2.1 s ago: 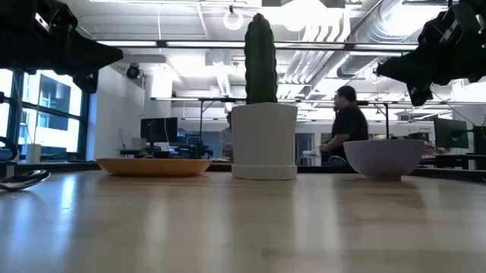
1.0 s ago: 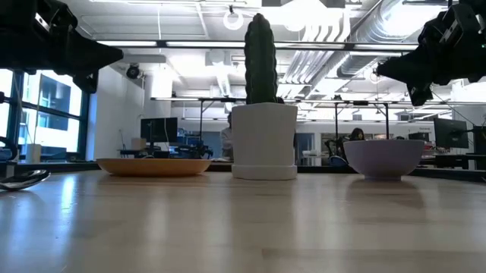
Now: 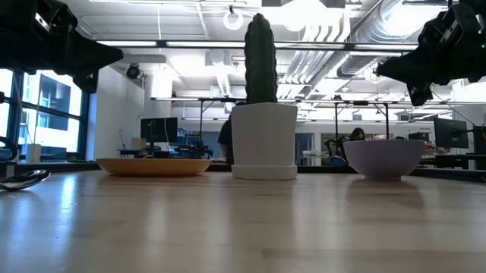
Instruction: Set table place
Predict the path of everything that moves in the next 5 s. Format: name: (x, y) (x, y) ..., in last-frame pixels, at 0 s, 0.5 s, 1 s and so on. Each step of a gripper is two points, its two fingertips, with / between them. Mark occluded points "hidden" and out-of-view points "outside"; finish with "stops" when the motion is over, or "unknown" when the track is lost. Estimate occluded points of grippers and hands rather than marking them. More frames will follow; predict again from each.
orange plate: (153, 167) (153, 167) (153, 167) (153, 167) (153, 167) (153, 167) (153, 167) (153, 167) (143, 167) (130, 162) (137, 125)
robot's left gripper: (122, 35)/(122, 35) (123, 35)/(123, 35) (127, 35)/(127, 35) (138, 42)/(138, 42) (147, 95)/(147, 95) (145, 119)/(152, 118) (142, 139)/(143, 143) (141, 148)/(141, 152) (138, 153)/(139, 154) (137, 151)/(137, 152) (152, 102)/(152, 102)
robot's right gripper: (377, 71)/(377, 71) (375, 73)/(375, 73) (374, 64)/(374, 64) (378, 36)/(378, 36) stops

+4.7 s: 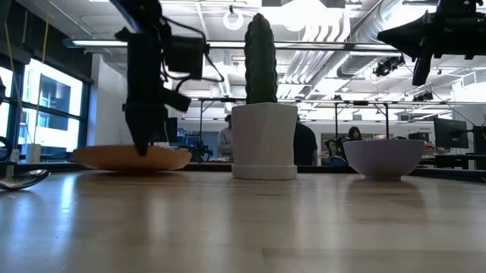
orange plate: (131, 159) (141, 102) (112, 70) (169, 81) (214, 94) (258, 107) (259, 137) (268, 170) (269, 181) stops
robot's left gripper: (142, 139)/(142, 139) (147, 76)/(147, 76) (126, 21)/(126, 21) (170, 9)/(170, 9) outside (237, 22)/(237, 22) (211, 90)/(211, 90) (207, 143)/(206, 143) (205, 143)/(203, 143) (212, 144)/(189, 144) (227, 7)/outside
robot's right gripper: (377, 36)/(377, 36) (377, 37)/(377, 37) (377, 36)/(377, 36) (377, 38)/(377, 38) (374, 45)/(374, 45) (374, 47)/(374, 47) (374, 49)/(374, 49) (374, 50)/(374, 50) (374, 50)/(373, 50) (374, 50)/(374, 50) (375, 33)/(375, 33)

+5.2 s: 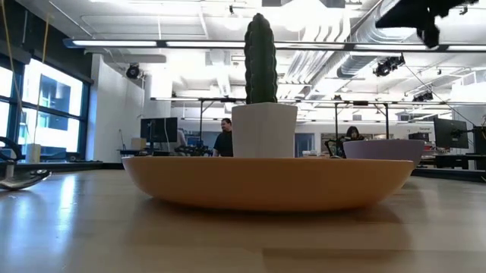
lavender bowl: (384, 159) (384, 159) (385, 159) (385, 159) (383, 159) (382, 159) (374, 135) (363, 105) (347, 30) (308, 43) (275, 89)
robot's right gripper: (375, 27)/(375, 27) (405, 67)/(408, 68) (391, 118)/(400, 120) (382, 133)/(391, 134) (389, 138)/(397, 139) (392, 152)/(400, 153) (390, 157)/(390, 157) (380, 137)/(380, 137) (359, 42)/(359, 43) (318, 52)/(318, 52) (275, 111)/(275, 111)

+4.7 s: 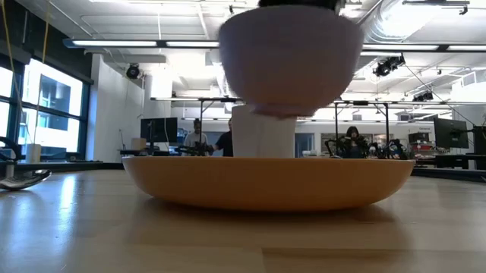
lavender bowl: (290, 60) (266, 108) (259, 129) (263, 132) (267, 134) (266, 137) stops
robot's right gripper: (301, 83)/(301, 83) (276, 125)/(276, 125) (275, 129)/(275, 129) (283, 141)/(283, 141) (283, 142)/(283, 142) (281, 133)/(285, 136) (314, 54)/(319, 56) outside outside outside outside

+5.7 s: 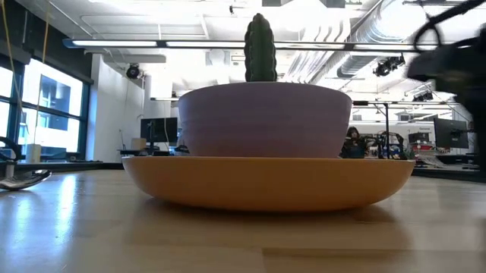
metal utensil with reddish handle: (467, 165) (458, 176) (449, 186) (442, 194) stops
robot's left gripper: outside outside outside outside outside outside outside outside (34, 36)/(48, 30) (21, 35)/(34, 26) (16, 33)/(33, 24)
robot's right gripper: outside (402, 173)/(402, 173) (415, 193)/(415, 193) (426, 195)/(426, 195) (425, 200)/(425, 200) (422, 201)/(428, 202) (415, 146)/(426, 148) (393, 54)/(401, 56) (386, 41)/(394, 43) (381, 45)/(388, 47) (383, 46)/(390, 47)

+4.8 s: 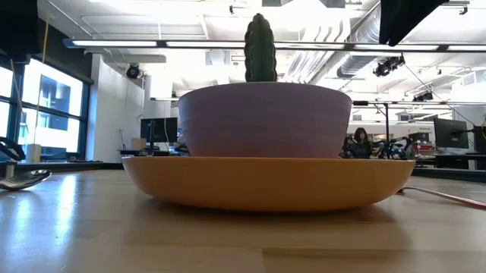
silver spoon: (17, 181) (17, 181) (17, 181) (17, 181) (17, 181) (17, 181) (17, 181) (17, 181) (18, 181) (27, 176) (36, 168)
robot's left gripper: (18, 33)/(30, 24) (17, 33)/(42, 24) (12, 49)/(42, 43) (13, 49)/(45, 43) outside/(30, 67) outside/(41, 74) outside/(48, 89) outside outside outside outside
robot's right gripper: (383, 45)/(390, 47) (382, 40)/(388, 42) (380, 28)/(385, 30) (380, 28)/(385, 30) (378, 31)/(382, 33) (374, 34)/(377, 35) (380, 23)/(384, 25) stops

